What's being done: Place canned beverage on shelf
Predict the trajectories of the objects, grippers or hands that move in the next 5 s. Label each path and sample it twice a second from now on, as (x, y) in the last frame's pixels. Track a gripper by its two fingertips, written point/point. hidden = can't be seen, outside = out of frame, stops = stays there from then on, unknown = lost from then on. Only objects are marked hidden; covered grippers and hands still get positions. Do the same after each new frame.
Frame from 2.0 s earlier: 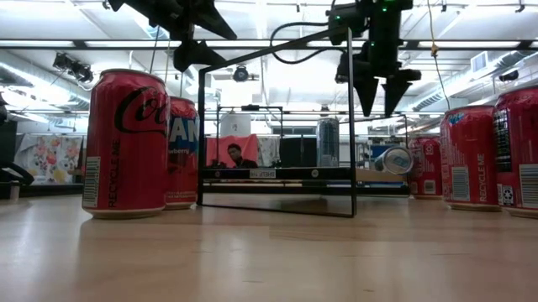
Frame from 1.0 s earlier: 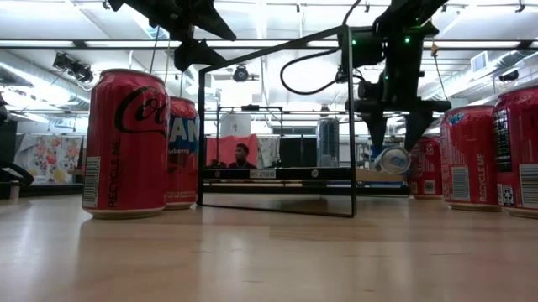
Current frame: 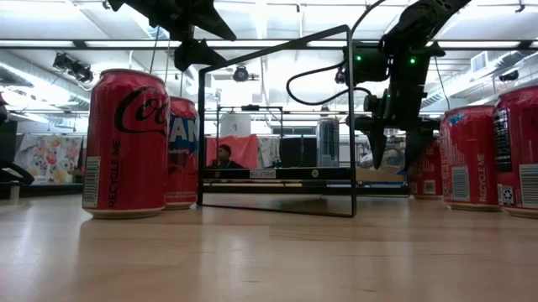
slim silver and blue can: (383, 161) (373, 153) (365, 143) (372, 135) (357, 121) (319, 90) (296, 61) (291, 56) (291, 54) (288, 64) (291, 42)
robot's left gripper: (229, 65)/(236, 40) (229, 65)/(236, 40) (233, 58)/(233, 33) (239, 48)/(240, 21) (255, 67)/(256, 43) (264, 69)/(266, 46) (286, 64)/(287, 44) (286, 76)/(285, 61) (286, 76)/(285, 63) (281, 80)/(284, 67) (291, 55)/(302, 45)
robot's right gripper: (377, 169)/(404, 169) (377, 167)/(404, 169) (369, 117)/(392, 127) (384, 104)/(407, 118) (375, 86)/(397, 108) (333, 46)/(350, 75) (317, 20)/(330, 51) (315, 16)/(327, 48) (310, 14)/(322, 52) (327, 18)/(335, 55) outside/(332, 28)

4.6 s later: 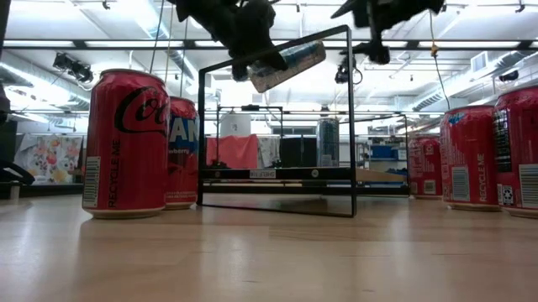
slim silver and blue can: (288, 66) (292, 35) (292, 14) (288, 7) (290, 7) (291, 8) (290, 12) (298, 20) (327, 39) (338, 80) (349, 104)
robot's left gripper: (281, 80)/(286, 68) (292, 48)/(303, 39) (290, 16)/(303, 5) (286, 9)/outside (290, 8)/outside (291, 8)/outside (290, 14)/(306, 5) (283, 15)/(302, 4) (269, 21)/(286, 10) stops
robot's right gripper: (332, 17)/(340, 53) outside/(330, 23) outside outside/(304, 4) outside/(298, 3) outside outside outside/(300, 9) (313, 15)/(320, 30) (323, 56)/(331, 68) (334, 92)/(343, 102)

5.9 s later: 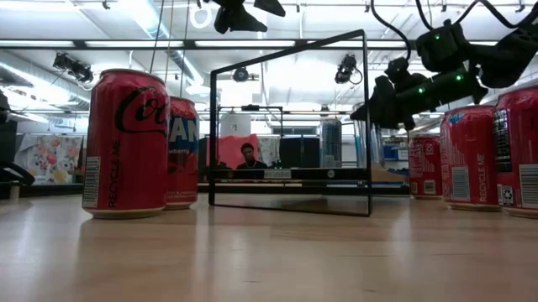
robot's left gripper: (267, 29)/(285, 14) (267, 29)/(285, 14) (267, 29)/(285, 14) (264, 27)/(282, 11) (264, 26)/(279, 7) (262, 30)/(277, 12) (262, 31)/(277, 13) (262, 32)/(276, 14) (262, 32)/(276, 14) (262, 32)/(276, 14) (259, 36)/(273, 17)
robot's right gripper: (350, 118)/(360, 125) (351, 124)/(361, 132) (344, 115)/(354, 122) (346, 101)/(356, 109) (353, 87)/(364, 101) (353, 105)/(363, 112) (358, 121)/(368, 125) (365, 124)/(373, 126) (367, 126)/(376, 127) (371, 128)/(379, 127) (373, 127)/(381, 127)

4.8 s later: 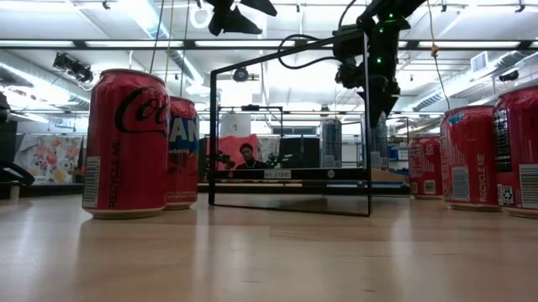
robot's left gripper: (262, 32)/(276, 14) (257, 35)/(271, 17) (280, 63)/(296, 50) (299, 98)/(319, 87) (320, 109)/(342, 103) (323, 119)/(345, 115) (323, 124)/(344, 121) (323, 132)/(344, 128) stops
robot's right gripper: (372, 127)/(380, 127) (366, 115)/(374, 116) (352, 79)/(364, 82) (363, 69)/(374, 73) (369, 54)/(381, 60) (368, 53)/(380, 59) (365, 52)/(378, 58) stops

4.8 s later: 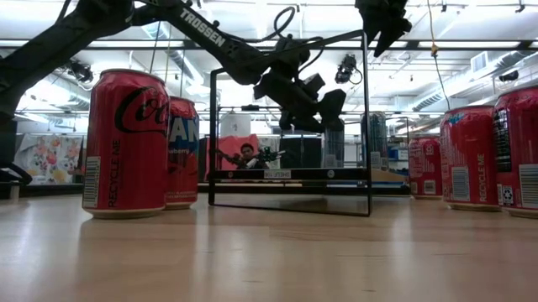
robot's left gripper: (327, 132)/(342, 129) (324, 131)/(339, 128) (326, 133)/(346, 128) (320, 117)/(341, 112) (286, 97)/(304, 90) (261, 69)/(268, 64) (209, 76)/(211, 66) (168, 110)/(183, 94) (162, 140)/(174, 136) (165, 148)/(161, 145) (180, 146)/(156, 146)
robot's right gripper: (362, 51)/(375, 58) (361, 51)/(375, 58) (361, 51)/(375, 58) (363, 52)/(376, 58) (385, 64)/(395, 75) (399, 84)/(415, 93) (379, 71)/(397, 82) (371, 70)/(388, 81) stops

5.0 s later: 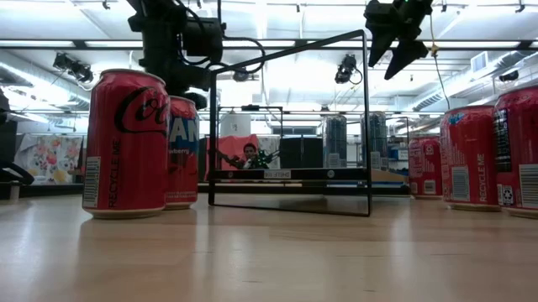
robot's left gripper: (180, 146)/(156, 146) (185, 142)/(172, 141) (168, 135)/(199, 129) (158, 137)/(200, 132) (156, 149)/(192, 147) (178, 149)/(182, 147) (191, 148)/(179, 147) (182, 150)/(187, 144) (167, 150)/(202, 144) (179, 150)/(218, 142) (185, 157)/(223, 150)
robot's right gripper: (369, 67)/(385, 80) (367, 66)/(383, 80) (361, 63)/(377, 77) (358, 60)/(373, 75) (358, 58)/(370, 74) (358, 58)/(370, 74) (355, 57)/(368, 74) stops

